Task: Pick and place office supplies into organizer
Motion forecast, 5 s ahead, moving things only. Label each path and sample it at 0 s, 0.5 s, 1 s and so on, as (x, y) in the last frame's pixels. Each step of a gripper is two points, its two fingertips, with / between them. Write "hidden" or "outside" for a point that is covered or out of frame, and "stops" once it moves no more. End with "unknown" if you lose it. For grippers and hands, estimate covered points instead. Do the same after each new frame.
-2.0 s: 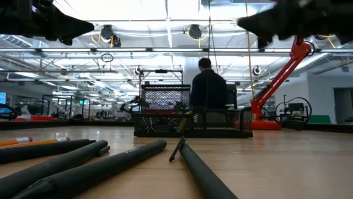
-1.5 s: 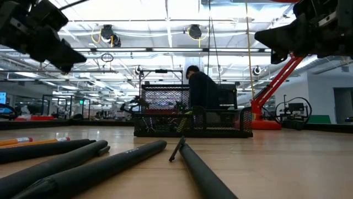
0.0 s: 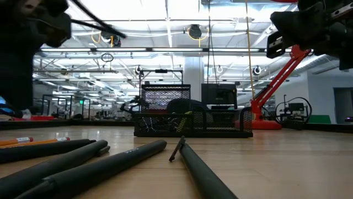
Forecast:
yellow pencil: (8, 142) (8, 142) (8, 142) (8, 142) (8, 142) (7, 142) (8, 142) (35, 118) (95, 58) (153, 21) (182, 32)
yellow pencil: (29, 145) (29, 145) (29, 145) (29, 145) (29, 145) (29, 145) (29, 145) (34, 145) (47, 145) (52, 145) (52, 145)
robot's left gripper: (22, 110)/(26, 108) outside outside/(3, 108) outside/(7, 124) outside/(4, 167) outside outside (61, 139)/(63, 140) (123, 62)/(125, 61) outside (201, 14)/(202, 13)
robot's right gripper: (273, 32)/(273, 32) (273, 38)/(273, 38) (273, 39)/(273, 39) (273, 38)/(273, 38) (273, 40)/(273, 40) (273, 39)/(273, 39) (273, 39)/(273, 39) (273, 38)/(273, 38) (273, 36)/(273, 36) (274, 33)/(273, 33) (274, 31)/(274, 31)

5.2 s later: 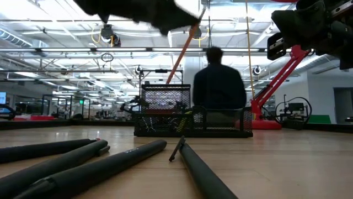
yellow pencil: (186, 45) (175, 74) (172, 90) (174, 94) stops
robot's left gripper: (199, 23)/(199, 22) (184, 55)/(184, 54) (186, 73)/(186, 73) (190, 81)/(190, 81) (185, 64)/(186, 61) (130, 44)/(132, 40) (84, 86)/(87, 85) (106, 113)/(111, 111) (87, 117)/(93, 115) (75, 147)/(81, 148) (48, 165)/(47, 170)

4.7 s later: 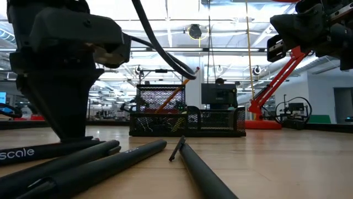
yellow pencil: (176, 92) (176, 92) (176, 92) (176, 92) (176, 92) (176, 92) (176, 92) (176, 92) (176, 92) (163, 92) (163, 92)
yellow pencil: (52, 145) (50, 145) (50, 145) (47, 143) (52, 130) (114, 58) (171, 22) (176, 56) (162, 84) (162, 91) (162, 91)
black mesh desk organizer: (185, 114) (185, 114) (185, 114) (185, 114) (185, 114) (185, 114) (185, 114) (185, 114) (185, 114) (170, 114) (170, 114)
robot's left gripper: (74, 147)/(78, 148) (38, 172)/(37, 178) (42, 172)/(40, 178) (49, 173)/(49, 173) (108, 118)/(108, 118) (167, 35)/(167, 35) outside (190, 31)/(190, 31) (176, 62)/(177, 62) (179, 80)/(179, 80) (180, 73)/(182, 72)

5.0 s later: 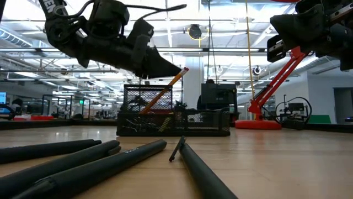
black pen: (45, 150) (45, 150) (45, 150) (45, 150) (45, 150) (45, 150) (45, 150) (45, 150) (43, 150) (42, 149) (61, 132)
robot's left gripper: (180, 73)/(182, 72) (164, 69)/(163, 68) (144, 116)/(144, 116) (139, 122)/(139, 122) (114, 59)/(114, 59) (32, 82)/(32, 82) (70, 99)/(71, 97) (83, 108)/(91, 102) (61, 149)/(66, 154) (49, 178)/(45, 188) (77, 147)/(76, 148)

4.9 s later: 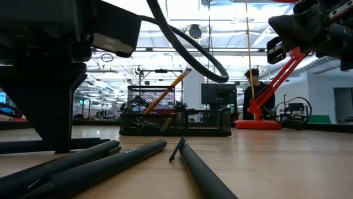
black pen: (49, 145) (110, 77) (160, 30) (160, 66) (154, 89) (156, 102) stops
robot's left gripper: (64, 167)/(63, 168) (155, 24)/(155, 24) (177, 6)/(178, 6) (171, 54)/(171, 54) (163, 80)/(163, 80) (170, 93)/(171, 92) (167, 77)/(168, 75) (141, 27)/(140, 25) (96, 62)/(96, 61) (125, 99)/(125, 99) (78, 100)/(78, 99)

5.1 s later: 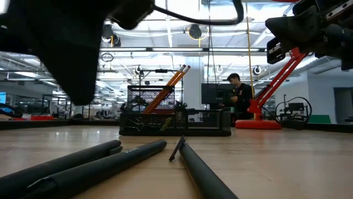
black pen: (60, 165) (60, 165) (61, 164) (64, 154) (65, 153) (87, 148) (132, 68) hidden hidden hidden hidden
robot's left gripper: (89, 100)/(89, 99) (82, 125)/(101, 117) (74, 175)/(90, 179) (30, 191)/(29, 198) (68, 185)/(68, 187) (109, 160)/(109, 162) (154, 78)/(154, 78) outside (177, 12)/(177, 12) (173, 52)/(173, 51) (180, 76)/(180, 76)

